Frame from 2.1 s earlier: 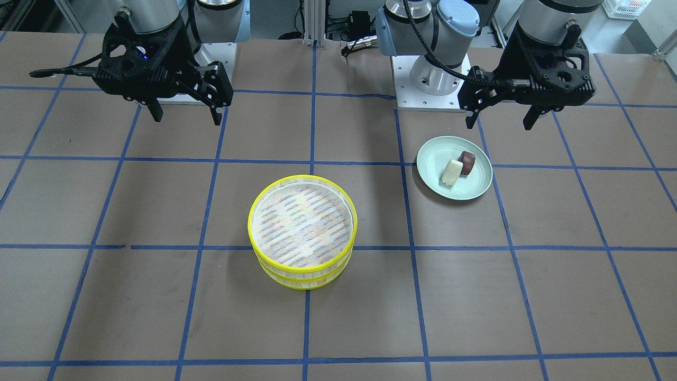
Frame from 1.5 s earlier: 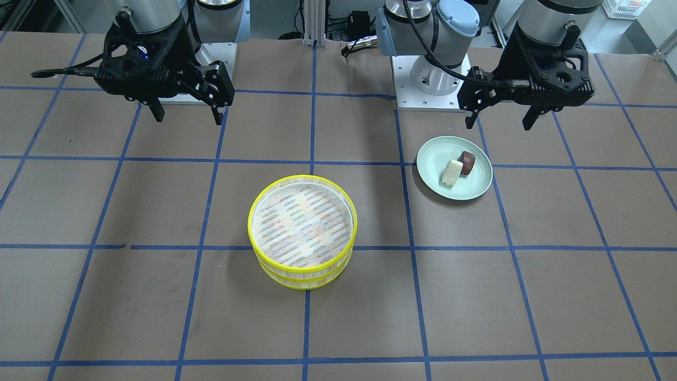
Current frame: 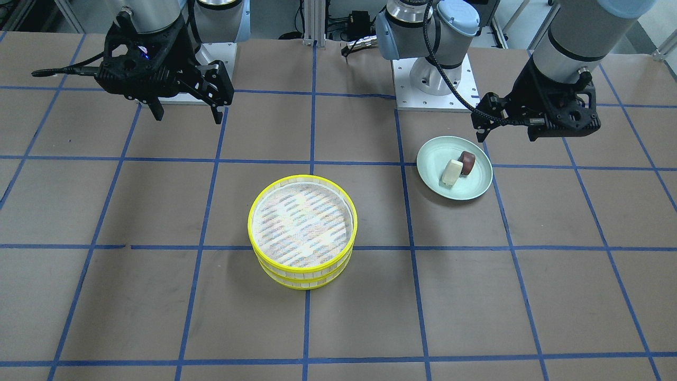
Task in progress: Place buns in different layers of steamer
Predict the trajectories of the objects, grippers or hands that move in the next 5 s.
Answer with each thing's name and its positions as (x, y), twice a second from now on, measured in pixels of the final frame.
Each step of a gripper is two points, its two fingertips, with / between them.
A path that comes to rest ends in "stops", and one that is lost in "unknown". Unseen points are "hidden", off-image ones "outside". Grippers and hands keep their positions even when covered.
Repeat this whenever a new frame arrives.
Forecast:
yellow-rimmed steamer layer: (303, 226) (303, 226) (303, 226) (303, 226) (303, 226) (303, 226) (298, 214) (293, 200) (272, 175) (233, 137) (227, 132)
white bun: (452, 173) (452, 173) (452, 173) (452, 173) (452, 173) (452, 173) (452, 173) (452, 173) (452, 174) (452, 176) (453, 188)
robot's left gripper: (527, 138)/(480, 139) (508, 144)/(465, 144) (489, 158)/(450, 154) (477, 165)/(442, 161) (474, 177)/(441, 174) (470, 177)/(438, 173) (467, 174)/(437, 170) (466, 174)/(437, 169) (459, 176)/(445, 174) (457, 179)/(454, 178) (469, 177)/(466, 177)
robot's right gripper: (216, 120)/(162, 117) (217, 120)/(162, 117) (220, 135)/(167, 131) (239, 193)/(192, 190) (256, 217)/(217, 215) (257, 223)/(229, 222) (254, 222)/(238, 221) (245, 208)/(241, 208) (214, 161)/(210, 161) (170, 121)/(166, 120) (159, 112)/(155, 112)

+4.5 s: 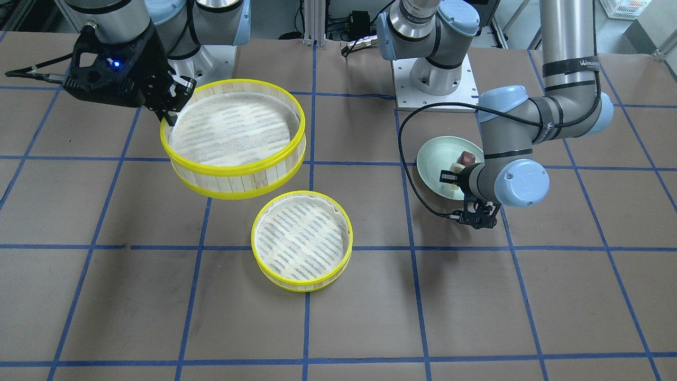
yellow-rimmed steamer layer: (234, 138) (227, 133) (222, 129) (222, 129) (221, 120) (220, 110) (233, 136) (246, 163) (260, 189) (277, 206) (294, 222)
white bun: (452, 176) (453, 188) (438, 203) (390, 224) (353, 232) (317, 240) (311, 244) (307, 247) (303, 250) hidden hidden
robot's left gripper: (457, 178)/(454, 178) (469, 177)/(466, 177) (446, 206)/(444, 206) (395, 226)/(393, 226) (348, 241)/(346, 241) (320, 242)/(318, 241) (323, 239)/(301, 235) (376, 248)/(338, 247) (461, 222)/(419, 221) (513, 187)/(469, 185) (502, 172)/(466, 166)
robot's right gripper: (171, 121)/(167, 121) (159, 112)/(155, 112) (158, 112)/(154, 111) (158, 112)/(153, 111) (160, 109)/(155, 109) (159, 97)/(155, 96) (155, 95)/(151, 95) (153, 111)/(149, 110) (196, 174)/(192, 173) (239, 212)/(235, 211) (244, 219)/(241, 219)

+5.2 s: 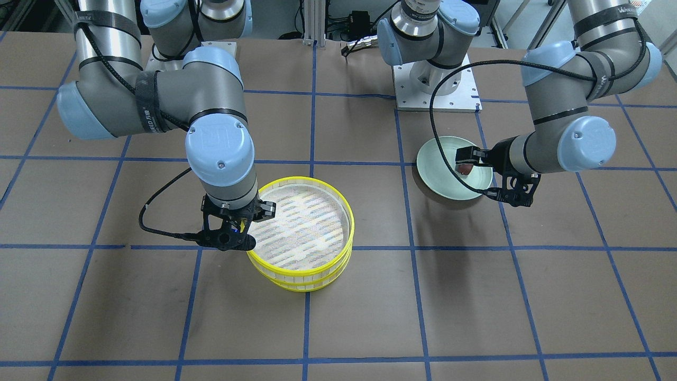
brown bun: (467, 162) (467, 162) (467, 162) (467, 162) (467, 162) (467, 162) (467, 162) (470, 167) (475, 175) (466, 181) (430, 188)
robot's left gripper: (492, 167)/(458, 160) (493, 160)/(460, 153) (489, 164)/(457, 158) (484, 166)/(453, 161) (478, 166)/(449, 161) (475, 165)/(452, 161) (476, 164)/(455, 160) (471, 162)/(467, 161) (478, 172)/(474, 171) (477, 180)/(474, 179) (431, 186)/(428, 186)
robot's right gripper: (245, 219)/(241, 219) (245, 219)/(242, 219) (248, 218)/(244, 218) (247, 217)/(244, 217) (256, 217)/(253, 216) (249, 220)/(245, 219) (250, 220)/(247, 220) (251, 219)/(248, 219) (253, 217)/(249, 216) (261, 208)/(231, 206) (250, 153)/(196, 150)

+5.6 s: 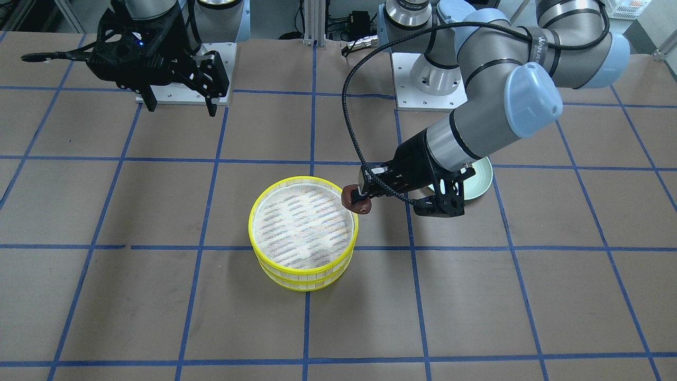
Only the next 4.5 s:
brown bun: (355, 199) (351, 204) (347, 209) (342, 213) stops
robot's left gripper: (357, 198)/(354, 198) (326, 213)/(321, 212) (336, 212)/(308, 209) (343, 208)/(306, 206) (388, 206)/(347, 207) (476, 181)/(427, 182) (512, 144)/(461, 146) (499, 125)/(448, 125) stops
robot's right gripper: (211, 112)/(155, 108) (202, 113)/(146, 109) (202, 113)/(146, 109) (202, 113)/(146, 109) (202, 112)/(145, 109) (199, 117)/(142, 114) stops

